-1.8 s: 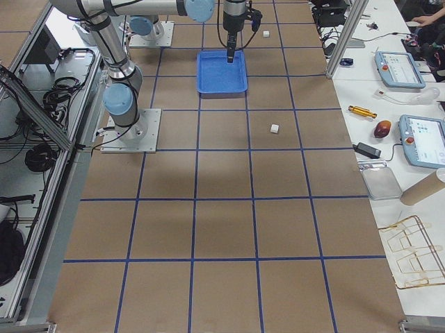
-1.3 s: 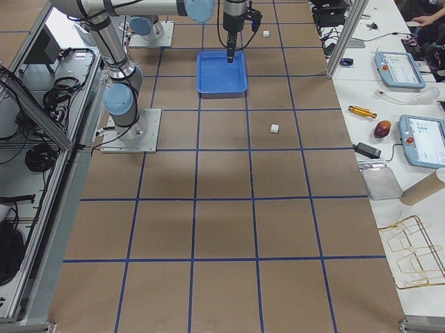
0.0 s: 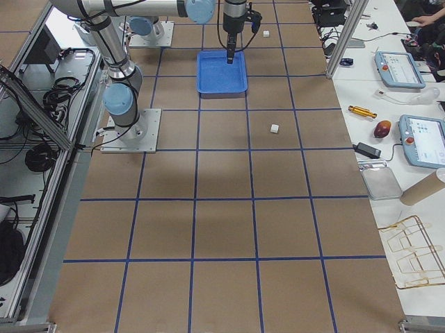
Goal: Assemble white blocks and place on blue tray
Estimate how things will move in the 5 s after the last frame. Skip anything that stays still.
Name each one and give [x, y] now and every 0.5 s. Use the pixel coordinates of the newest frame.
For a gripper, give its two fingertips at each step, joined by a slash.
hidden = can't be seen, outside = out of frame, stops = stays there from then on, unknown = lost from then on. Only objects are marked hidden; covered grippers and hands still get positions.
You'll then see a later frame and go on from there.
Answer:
robot's left gripper: outside outside outside/[250, 6] [261, 10]/[260, 18] [264, 16]/[260, 23] [267, 21]/[257, 26] [271, 27]/[258, 28] [275, 30]/[261, 31] [275, 31]/[261, 32] [274, 32]/[260, 32] [271, 35]/[258, 35]
robot's right gripper: [231, 50]/[230, 63] [232, 50]/[230, 63] [232, 50]/[230, 64] [231, 53]/[232, 66] [231, 55]/[235, 68] [238, 74]/[252, 86] [248, 92]/[267, 99] [259, 103]/[278, 108] [268, 112]/[286, 116] [269, 118]/[287, 122] [268, 121]/[286, 126]

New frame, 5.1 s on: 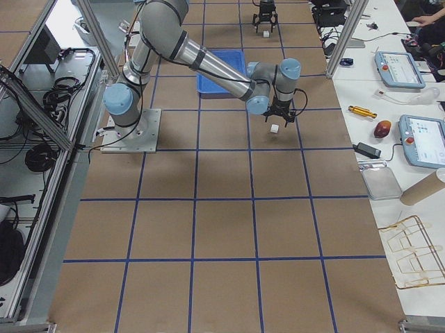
white block: [275, 128] [275, 128] [274, 127] [273, 126] [269, 114] [264, 95] [256, 83] [246, 79] [235, 75] [227, 72] [225, 71]
robot's left gripper: [271, 35]/[258, 35] [270, 35]/[259, 35] [267, 37]/[261, 37] [268, 35]/[262, 36] [269, 32]/[264, 32] [263, 33]/[258, 34] [251, 39]/[245, 39] [240, 40]/[234, 40] stops
robot's right gripper: [267, 121]/[285, 126] [264, 124]/[282, 129] [263, 127]/[279, 132] [267, 129]/[275, 131] [270, 117]/[276, 118] [262, 92]/[269, 93] [249, 83]/[256, 84] [237, 79]/[243, 80] [227, 77]/[233, 77] [223, 74]/[229, 75] [220, 74]/[226, 75]

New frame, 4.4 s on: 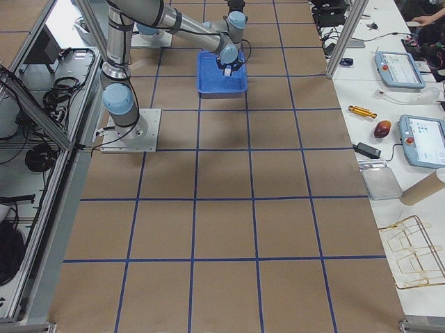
robot's left gripper: [238, 38]/[232, 38] [238, 38]/[232, 38] [238, 38]/[232, 38] [238, 38]/[232, 38] [238, 39]/[232, 38] [236, 40]/[230, 40] [232, 49]/[226, 49] [227, 56]/[221, 56] [226, 63]/[220, 62] [226, 67]/[220, 66] [226, 68]/[220, 68]
robot's right gripper: [224, 75]/[230, 76] [221, 74]/[227, 74] [219, 74]/[225, 74] [218, 75]/[224, 76] [215, 73]/[227, 75] [218, 69]/[233, 71] [225, 69]/[240, 72] [230, 72]/[244, 79] [235, 76]/[243, 90] [237, 76]/[238, 90] [237, 69]/[234, 83]

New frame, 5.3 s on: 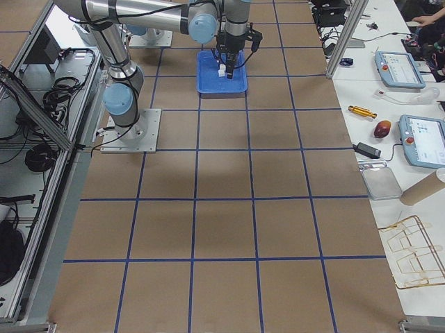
robot's left gripper: [226, 68]/[220, 68] [225, 69]/[219, 69] [225, 69]/[219, 69] [225, 70]/[219, 69] [224, 71]/[218, 71] [227, 71]/[216, 70] [230, 68]/[215, 67] [236, 60]/[220, 60] [246, 29]/[231, 28] outside outside
robot's right gripper: [234, 66]/[230, 79] [229, 59]/[225, 72] [229, 57]/[224, 70] [228, 57]/[224, 70] [228, 57]/[224, 70] [228, 57]/[224, 70] [228, 57]/[224, 70] [228, 57]/[223, 70] [224, 55]/[219, 68] [220, 49]/[216, 62] [224, 46]/[220, 59]

